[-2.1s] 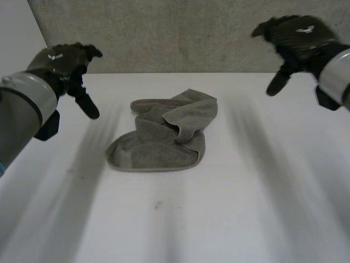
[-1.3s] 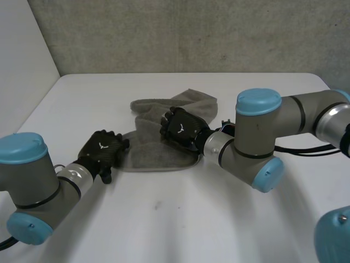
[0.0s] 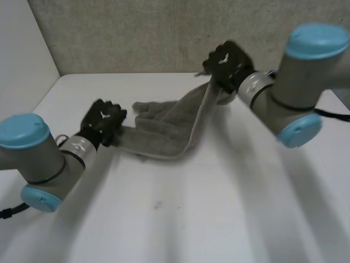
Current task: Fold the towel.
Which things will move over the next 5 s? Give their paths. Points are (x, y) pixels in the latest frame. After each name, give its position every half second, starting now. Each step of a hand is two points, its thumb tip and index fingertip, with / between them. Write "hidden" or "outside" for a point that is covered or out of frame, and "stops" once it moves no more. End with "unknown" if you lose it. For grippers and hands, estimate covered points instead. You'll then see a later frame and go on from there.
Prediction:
grey towel: (171, 122) (230, 131) (208, 111) (192, 135) (189, 148) stops
left robot hand: (112, 143)/(124, 116) (78, 100)/(83, 84) (94, 60)/(99, 54) (98, 137)/(102, 123) (86, 140)/(91, 130) (80, 143)/(85, 133) (80, 143)/(85, 133) (80, 142)/(85, 133) (80, 143)/(85, 133) stops
right robot hand: (215, 81)/(205, 71) (306, 75)/(289, 58) (276, 47)/(266, 36) (267, 187)/(245, 152) (270, 163)/(246, 117) (261, 162)/(240, 142) (254, 167)/(235, 150) (249, 171)/(231, 157) (250, 175)/(228, 157) (252, 168)/(236, 156) (262, 163)/(252, 157)

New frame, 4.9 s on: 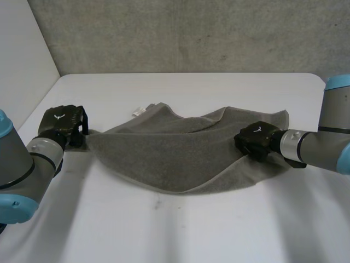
grey towel: (189, 149) (191, 149) (199, 156) (199, 161) (205, 118) (192, 133) (186, 155) (199, 159) (197, 147) stops
left robot hand: (80, 145)/(86, 135) (81, 147)/(87, 137) (83, 165)/(90, 155) (72, 167)/(77, 153) (87, 55)/(93, 46) (92, 120)/(99, 109) (81, 172)/(89, 162) (93, 165)/(100, 153) (107, 123)/(112, 116) (102, 113)/(107, 72) (94, 141)/(102, 120)
right robot hand: (254, 158)/(244, 153) (287, 179)/(274, 172) (313, 201)/(300, 191) (340, 166)/(331, 157) (312, 98)/(303, 93) (295, 140)/(285, 133) (315, 182)/(302, 173) (333, 165)/(321, 156) (290, 124)/(283, 116) (290, 108)/(281, 71) (294, 145)/(275, 101)

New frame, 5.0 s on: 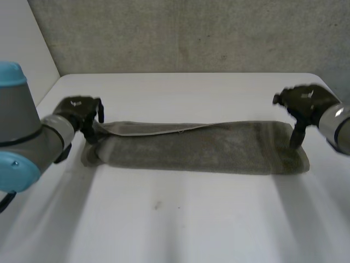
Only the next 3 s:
grey towel: (197, 147) (196, 144) (196, 145) (197, 146) (209, 148) (216, 151) (192, 152)
left robot hand: (94, 142)/(102, 122) (103, 159)/(116, 121) (99, 172)/(113, 135) (95, 182)/(109, 148) (88, 165)/(105, 116) (87, 127)/(101, 71) (98, 114)/(110, 55)
right robot hand: (294, 147)/(275, 102) (284, 187)/(266, 144) (299, 179)/(285, 147) (303, 173)/(291, 148) (317, 142)/(308, 125) (296, 115)/(285, 97) (210, 142)/(188, 111)

